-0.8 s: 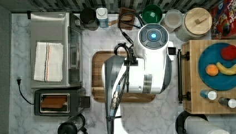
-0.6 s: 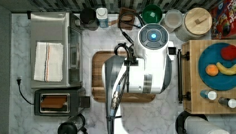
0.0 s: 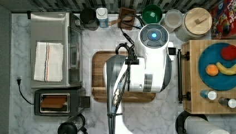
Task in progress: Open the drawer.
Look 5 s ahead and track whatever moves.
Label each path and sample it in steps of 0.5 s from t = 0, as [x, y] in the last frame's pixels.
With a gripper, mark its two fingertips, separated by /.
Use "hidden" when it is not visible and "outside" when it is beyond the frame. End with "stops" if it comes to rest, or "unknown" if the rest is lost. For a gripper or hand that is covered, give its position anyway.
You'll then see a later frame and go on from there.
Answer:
gripper: [150, 69]/[137, 55] [152, 69]/[138, 58] [164, 68]/[148, 62] [177, 73]/[159, 70] [184, 71]/[166, 69] [183, 68]/[166, 68] [184, 65]/[168, 68] [185, 75]/[170, 76] [184, 74]/[168, 75] [184, 70]/[168, 69] [180, 70]/[165, 69]

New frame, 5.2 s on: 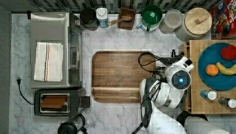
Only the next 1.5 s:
wooden drawer with black handle: [201, 77] [193, 77] [185, 77] [176, 77]
gripper: [177, 69]/[162, 68] [161, 66]/[146, 63] [147, 67]/[132, 65] [146, 68]/[132, 64]

